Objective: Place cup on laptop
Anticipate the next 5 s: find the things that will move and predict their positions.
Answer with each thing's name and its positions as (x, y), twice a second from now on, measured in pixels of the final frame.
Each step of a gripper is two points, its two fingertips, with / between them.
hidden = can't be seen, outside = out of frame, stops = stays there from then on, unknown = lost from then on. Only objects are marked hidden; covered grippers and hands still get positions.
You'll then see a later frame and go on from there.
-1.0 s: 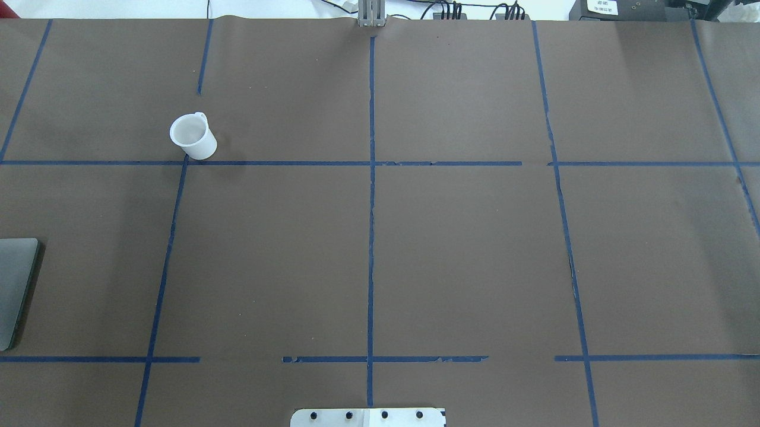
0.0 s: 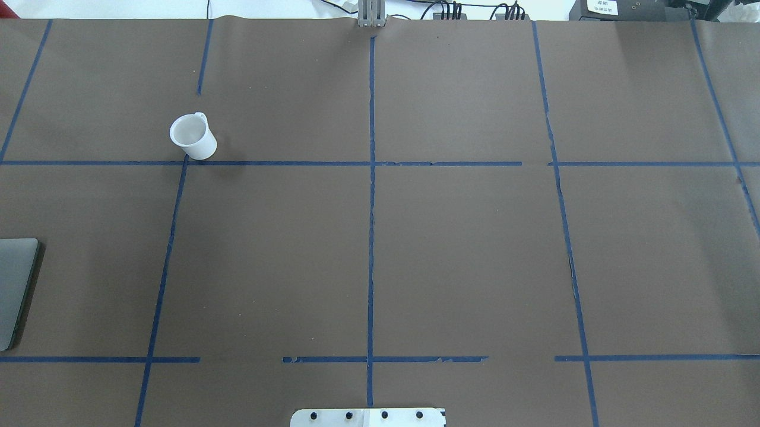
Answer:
white cup: (194, 136) (194, 136) (194, 136) (194, 136) (194, 136) (194, 136) (194, 136) (194, 136) (190, 132) (162, 110) hidden
robot's left gripper: outside (10, 98)/(56, 101) (83, 107)/(128, 111) (134, 83)/(176, 88) (168, 87)/(207, 91) (184, 105)/(222, 109) (188, 119)/(225, 124) (191, 127)/(224, 132) (201, 125)/(210, 126) (176, 95)/(183, 96) (108, 104)/(115, 105)

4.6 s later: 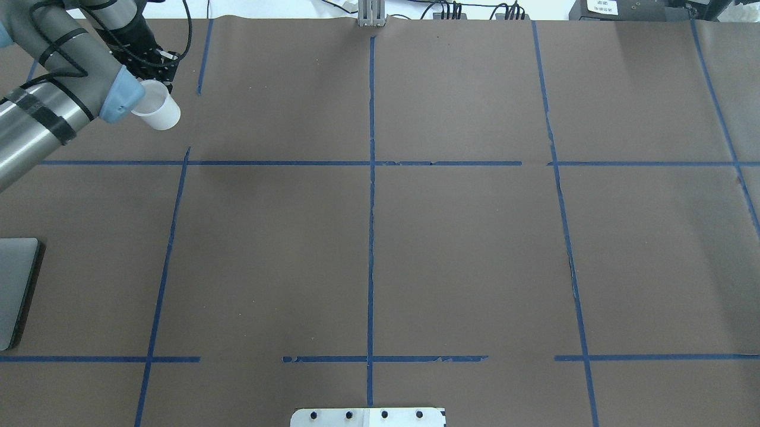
robot's left gripper: (165, 93)/(171, 94) (88, 116)/(95, 117) outside/(3, 198) outside outside outside outside outside outside outside outside

